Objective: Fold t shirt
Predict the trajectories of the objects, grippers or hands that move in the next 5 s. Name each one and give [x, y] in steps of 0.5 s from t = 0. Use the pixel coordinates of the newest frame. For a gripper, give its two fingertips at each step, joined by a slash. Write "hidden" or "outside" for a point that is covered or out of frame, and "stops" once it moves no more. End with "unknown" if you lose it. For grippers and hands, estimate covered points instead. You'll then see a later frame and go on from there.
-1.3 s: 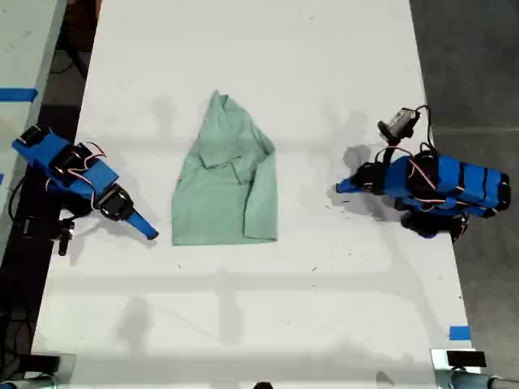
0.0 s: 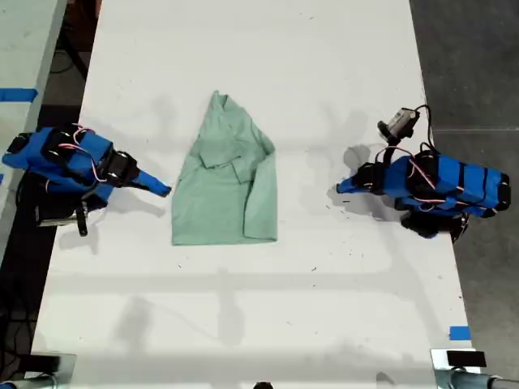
green t-shirt: [228, 181] [228, 181] [225, 181] [232, 180] [241, 180] stops
robot's left gripper: [170, 196]/[170, 196] [176, 206]/[189, 207] [182, 212]/[183, 211] [211, 204]/[211, 204] [252, 204]/[253, 204] [247, 186]/[250, 185] [185, 181]/[186, 181] [181, 180]/[181, 180] [181, 165]/[182, 164] stops
robot's right gripper: [340, 188]/[342, 189] [340, 188]/[342, 189] [340, 188]/[342, 189] [340, 188]/[342, 189] [340, 188]/[342, 189] [340, 188]/[342, 189] [340, 188]/[342, 189] [344, 185]/[345, 186] [345, 195]/[350, 197] stops

